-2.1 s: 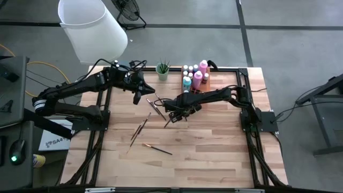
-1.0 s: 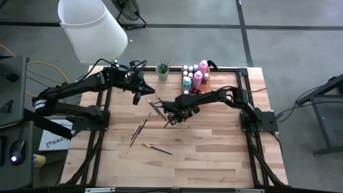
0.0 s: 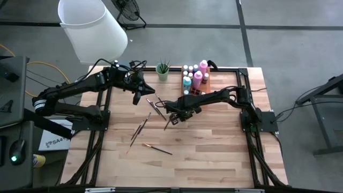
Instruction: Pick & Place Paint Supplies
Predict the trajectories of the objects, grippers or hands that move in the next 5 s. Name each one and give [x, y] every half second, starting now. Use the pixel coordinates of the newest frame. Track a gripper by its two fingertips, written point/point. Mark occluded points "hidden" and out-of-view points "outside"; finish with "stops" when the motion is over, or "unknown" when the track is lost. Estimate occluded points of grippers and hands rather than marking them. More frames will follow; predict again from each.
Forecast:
small black paintbrush: hidden hidden hidden [177, 114] [174, 101] [170, 88] [166, 83] [162, 83] [159, 83] [159, 83] [160, 77]
robot's left gripper: [155, 90]/[155, 91] [155, 90]/[155, 91] [155, 90]/[155, 91] [155, 90]/[155, 91] [156, 88]/[156, 89] [159, 78]/[158, 82] [159, 70]/[158, 78] [159, 69]/[158, 77] [158, 71]/[158, 76] [158, 74]/[158, 75] [159, 69]/[159, 69]
robot's right gripper: [185, 122]/[185, 122] [185, 121]/[185, 120] [184, 121]/[185, 121] [183, 120]/[183, 120] [182, 108]/[182, 108] [175, 94]/[176, 93] [170, 92]/[170, 92] [169, 93]/[169, 93] [164, 93]/[164, 93] [165, 92]/[165, 92] [170, 90]/[174, 85]

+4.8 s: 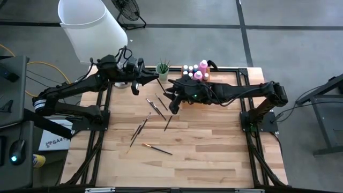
small black paintbrush: [159, 83] [161, 71] [166, 67] [166, 68] stops
robot's left gripper: [158, 74]/[158, 74] [162, 64]/[162, 64] [165, 60]/[165, 60] [162, 58]/[163, 58] [162, 58]/[166, 61] [159, 62]/[162, 66] [151, 68]/[153, 73] [150, 74]/[150, 78] stops
robot's right gripper: [164, 94]/[166, 91] [176, 86]/[183, 79] [177, 86]/[183, 79] [177, 86]/[183, 79] [177, 86]/[183, 80] [174, 91]/[180, 87] [172, 101]/[175, 94] [169, 105]/[168, 96] [176, 112]/[171, 106] stops

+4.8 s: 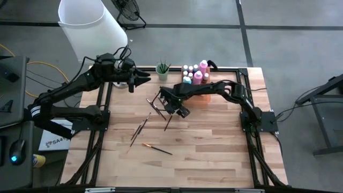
black paintbrush with white tip: [169, 120] [169, 120] [169, 120] [168, 119] [168, 122] [168, 122] [168, 119] [169, 114] [170, 109] stops
robot's left gripper: [150, 74]/[150, 77] [149, 74]/[150, 78] [149, 75]/[150, 78] [149, 75]/[150, 78] [149, 75]/[150, 78] [149, 75]/[150, 78] [149, 75]/[150, 78] [151, 81]/[152, 85] [158, 96]/[158, 105] [160, 103]/[160, 114] [161, 103]/[162, 114]
robot's right gripper: [176, 113]/[171, 107] [176, 114]/[171, 108] [177, 114]/[174, 110] [177, 113]/[177, 112] [178, 118]/[178, 118] [178, 119]/[178, 119] [178, 116]/[178, 116] [181, 110]/[181, 110] [182, 106]/[182, 106] stops

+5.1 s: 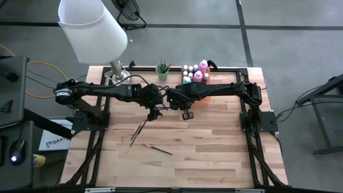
black paintbrush with white tip: [169, 108] [168, 109] [168, 110] [168, 110] [168, 110] [168, 110] hidden hidden [173, 104] [174, 85] [162, 67]
robot's left gripper: [161, 103]/[162, 114] [167, 102]/[168, 113] [170, 102]/[171, 112] [171, 106]/[171, 112] [169, 109]/[169, 115] [170, 108]/[169, 113] [169, 110]/[169, 112] [169, 111]/[169, 111] [174, 104]/[174, 104] [176, 86]/[176, 86] [163, 66]/[163, 66]
robot's right gripper: [182, 106]/[182, 106] [180, 107]/[180, 107] [179, 107]/[179, 107] [178, 108]/[178, 108] [178, 108]/[178, 108] [178, 109]/[178, 109] [178, 109]/[178, 109] [178, 109]/[178, 109] [182, 104]/[183, 99] [196, 94]/[197, 89] [206, 93]/[208, 87]

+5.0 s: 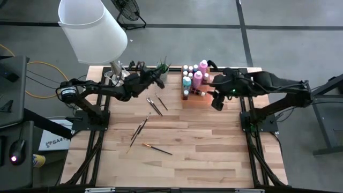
robot's left gripper: [163, 66]/[163, 66] [161, 60]/[161, 60] [166, 57]/[166, 57] [162, 57]/[162, 57] [162, 59]/[162, 59] [161, 59]/[163, 60] [161, 59]/[163, 60] [165, 56]/[166, 57] [163, 68]/[164, 70] [160, 85]/[161, 87] [160, 96]/[161, 99]
robot's right gripper: [206, 93]/[208, 87] [203, 90]/[206, 84] [203, 89]/[206, 84] [203, 88]/[206, 83] [203, 88]/[207, 83] [203, 88]/[207, 83] [203, 88]/[207, 83] [203, 88]/[206, 83] [202, 95]/[205, 90] [206, 105]/[207, 101] [211, 108]/[212, 104]

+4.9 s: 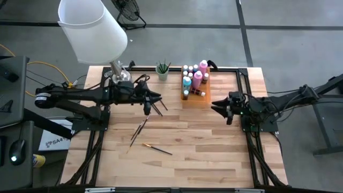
robot's left gripper: [161, 94]/[162, 96] [159, 103]/[160, 105] [160, 107]/[160, 109] [160, 104]/[160, 107] [159, 102]/[160, 105] [159, 103]/[160, 105] [159, 103]/[160, 105] [156, 109]/[156, 112] [148, 124]/[148, 127] [140, 139]/[140, 142] [144, 141]/[142, 147]
robot's right gripper: [211, 107]/[211, 103] [212, 111]/[212, 109] [213, 111]/[213, 109] [213, 110]/[213, 110] [212, 107]/[212, 107] [213, 112]/[213, 112] [216, 110]/[216, 110] stops

